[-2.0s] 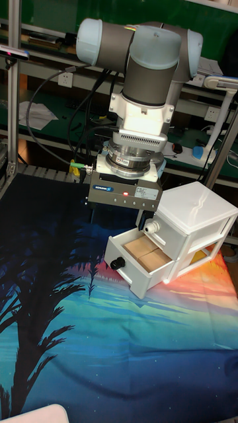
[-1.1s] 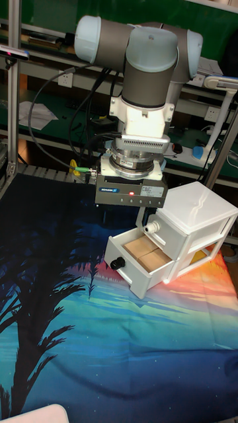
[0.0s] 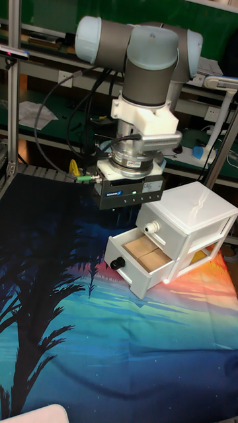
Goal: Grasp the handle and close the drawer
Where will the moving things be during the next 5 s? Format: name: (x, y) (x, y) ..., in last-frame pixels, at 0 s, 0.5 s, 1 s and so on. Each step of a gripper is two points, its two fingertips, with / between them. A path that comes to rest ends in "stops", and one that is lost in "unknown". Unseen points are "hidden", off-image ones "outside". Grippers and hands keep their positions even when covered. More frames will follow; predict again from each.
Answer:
black two-finger gripper: (116, 223)/(129, 221) (120, 229)/(124, 227) (115, 236)/(117, 233) (118, 240)/(118, 237) (120, 244)/(118, 242) (119, 248)/(117, 246) (126, 249)/(123, 246) (128, 248)/(125, 246) (126, 243)/(123, 241) (124, 239)/(121, 237) (125, 237)/(122, 235)

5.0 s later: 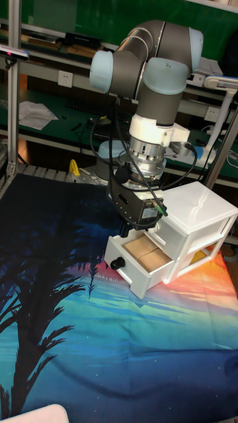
black two-finger gripper: (125, 237)/(122, 235) (131, 237)/(128, 235) (131, 238)/(128, 236) (129, 236)/(126, 234) (128, 235)/(125, 233) (127, 233)/(122, 229) (126, 231)/(119, 224) (127, 236)/(115, 225) (127, 255)/(112, 238) (126, 266)/(110, 247) (125, 270)/(109, 252)

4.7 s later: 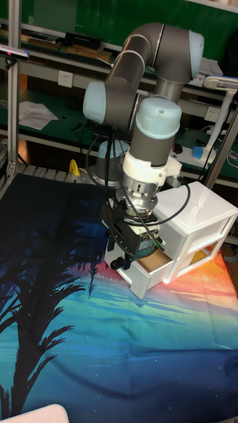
white drawer with black knob: (144, 259) (144, 259) (144, 259) (144, 259) (144, 259) (144, 259) (144, 259) (146, 258) (148, 257) (150, 256) (152, 255)
black two-finger gripper: (126, 269)/(110, 251) (124, 271)/(108, 253) (123, 272)/(107, 255) (121, 272)/(107, 256) (120, 271)/(108, 258) (120, 270)/(110, 261) (119, 268)/(112, 263) (121, 267)/(114, 262) (123, 266)/(116, 260) (125, 264)/(119, 259) (128, 264)/(121, 258)

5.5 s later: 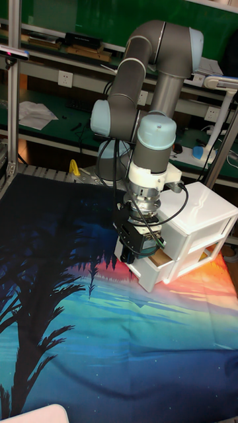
white drawer with black knob: (154, 254) (156, 253) (158, 252) (160, 251) (161, 251) (162, 251) (165, 252) (167, 253) (169, 253) (171, 253) (172, 253)
white plastic drawer cabinet: (187, 230) (188, 230) (188, 230) (189, 230) (189, 230) (190, 229) (192, 230) (195, 231) (197, 231) (199, 232) (200, 232)
colorful landscape tablecloth: (115, 303) (115, 303) (116, 303) (116, 303) (116, 303) (117, 303) (118, 303) (119, 303) (121, 303) (122, 304) (123, 304)
black two-finger gripper: (129, 263)/(123, 258) (132, 262)/(125, 257) (134, 261)/(128, 255) (136, 259)/(131, 254) (137, 258)/(131, 253) (138, 257)/(132, 252) (140, 259)/(134, 254) (143, 261)/(136, 256) (145, 262)/(139, 256) (148, 261)/(142, 256) (150, 262)/(142, 255)

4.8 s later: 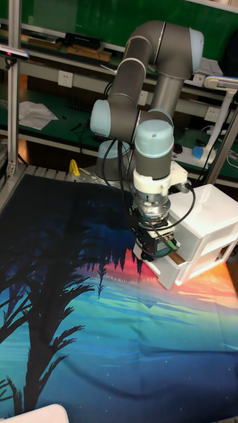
black two-finger gripper: (150, 261)/(143, 255) (150, 264)/(140, 254) (149, 268)/(137, 253) (149, 268)/(138, 254) (149, 268)/(139, 256) (149, 265)/(139, 256) (148, 263)/(140, 255) (148, 261)/(141, 255) (149, 262)/(142, 256) (151, 263)/(144, 257) (153, 264)/(146, 258)

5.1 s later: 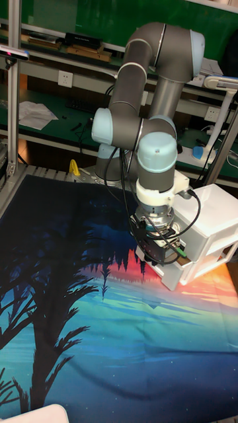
white drawer with black knob: (177, 254) (176, 254) (176, 254) (177, 255) (176, 256) (174, 257) (172, 259) (169, 261) (172, 259) stops
black two-finger gripper: (154, 265)/(147, 258) (153, 264)/(145, 258) (152, 264)/(145, 258) (153, 266)/(145, 259) (152, 267)/(145, 261) (150, 268)/(142, 262) (147, 269)/(140, 263) (145, 272)/(137, 266) (146, 271)/(139, 265) (147, 270)/(140, 264) (148, 268)/(141, 262)

